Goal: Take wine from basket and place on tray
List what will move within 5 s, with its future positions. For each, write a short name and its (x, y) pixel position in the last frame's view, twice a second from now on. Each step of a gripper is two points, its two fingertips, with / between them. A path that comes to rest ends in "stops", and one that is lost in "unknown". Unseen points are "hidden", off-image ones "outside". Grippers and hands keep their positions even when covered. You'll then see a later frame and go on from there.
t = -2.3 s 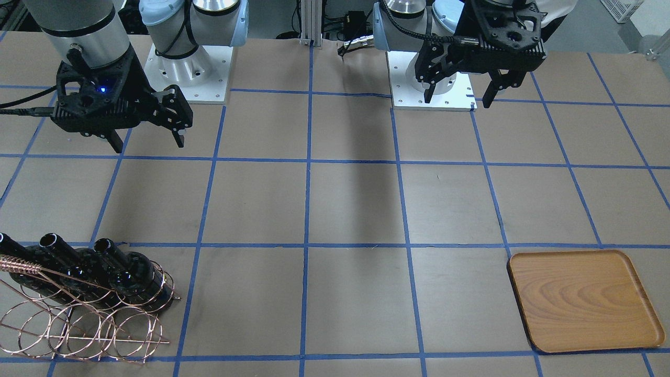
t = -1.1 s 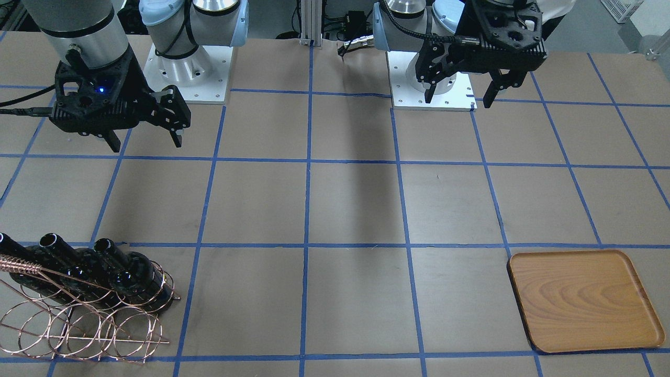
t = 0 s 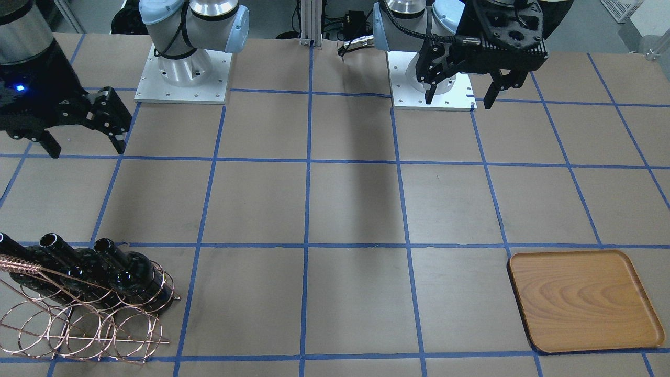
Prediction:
robot's right gripper: (124, 148)/(63, 151) (87, 190)/(24, 196) (90, 215)/(30, 222) (85, 225)/(33, 231) (79, 234)/(31, 239) (78, 239)/(32, 244) (81, 243)/(40, 248) (76, 246)/(46, 250) (71, 247)/(52, 250) (70, 246)/(50, 249) (65, 242)/(44, 244)

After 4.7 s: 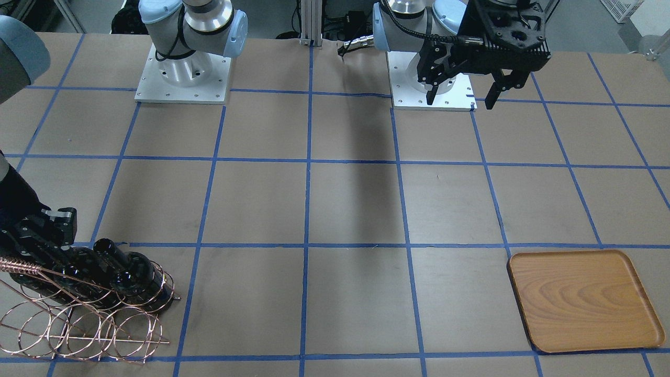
dark wine bottle: (85, 272) (82, 265) (79, 248) (83, 215) (117, 198) (152, 181) (219, 181) (292, 187) (320, 182) (349, 177) (351, 178)
copper wire wine basket: (81, 310) (81, 308) (83, 298) (90, 277) stops
dark wine bottle: (136, 276) (137, 275) (140, 270) (144, 260) (142, 262) stops
dark wine bottle: (40, 270) (39, 268) (44, 256) (62, 229) stops
robot's left gripper: (480, 96)/(431, 91) (480, 96)/(431, 91) (480, 96)/(431, 91) (480, 96)/(431, 91) (480, 96)/(431, 91) (481, 96)/(433, 91) (499, 101)/(451, 97) (528, 106)/(481, 105) (546, 107)/(500, 107) (551, 108)/(505, 108) (552, 108)/(506, 108)
robot's right gripper: (68, 246)/(48, 249) (62, 239)/(41, 241) (61, 227)/(40, 230) (57, 182)/(34, 185) (62, 150)/(39, 153) (119, 141)/(98, 142) (212, 160)/(193, 159) (301, 163)/(284, 161) (344, 158)/(329, 156) (349, 155)/(334, 152) (355, 156)/(328, 151)

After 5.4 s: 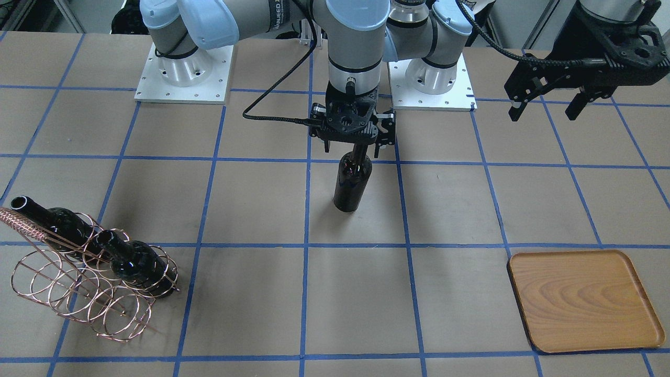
dark wine bottle: (352, 178) (351, 178) (351, 178) (351, 178) (351, 178) (351, 178) (351, 178) (353, 180) (355, 182) (374, 187) (444, 203)
robot's left gripper: (552, 107)/(506, 108) (544, 106)/(498, 106) (474, 96)/(429, 99) (417, 90)/(375, 96) (393, 108)/(353, 112) (380, 122)/(341, 124) (376, 128)/(342, 130) (367, 133)/(346, 135) (363, 134)/(349, 135) (378, 137)/(363, 136) (441, 154)/(426, 154)
robot's right gripper: (364, 153)/(321, 146) (311, 168)/(263, 158) (230, 176)/(175, 170) (204, 171)/(147, 168) (189, 163)/(132, 163) (179, 162)/(122, 162) stops

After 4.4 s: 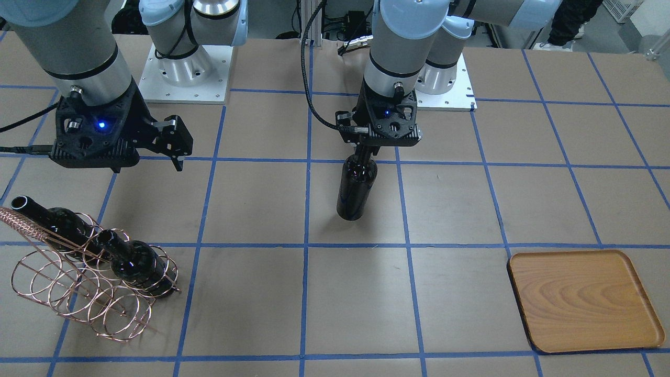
dark wine bottle: (357, 183) (427, 199) (497, 215) (556, 235) (614, 256) (633, 278) (634, 282) (635, 284) (636, 283) (638, 285) (639, 293)
robot's left gripper: (371, 135)/(357, 135) (422, 150)/(406, 150) (514, 164)/(499, 164) (584, 181)/(569, 181) (625, 207)/(611, 207) (641, 228)/(627, 228) (640, 234)/(627, 235) stops

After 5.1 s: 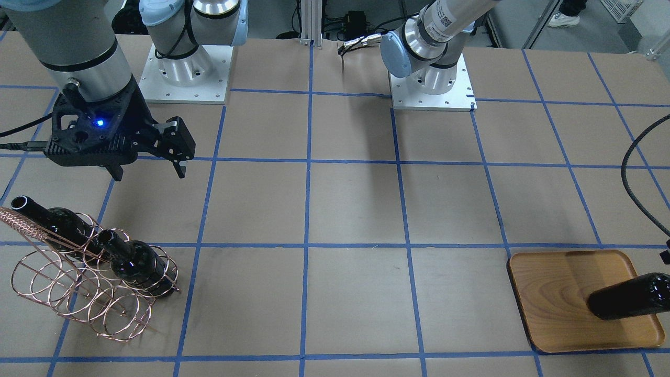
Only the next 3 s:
robot's left gripper: (644, 233)/(628, 234) (653, 230)/(625, 231) (639, 208)/(607, 207) (575, 183)/(537, 180) (494, 147)/(452, 144) (466, 113)/(416, 109) (462, 106)/(412, 102)

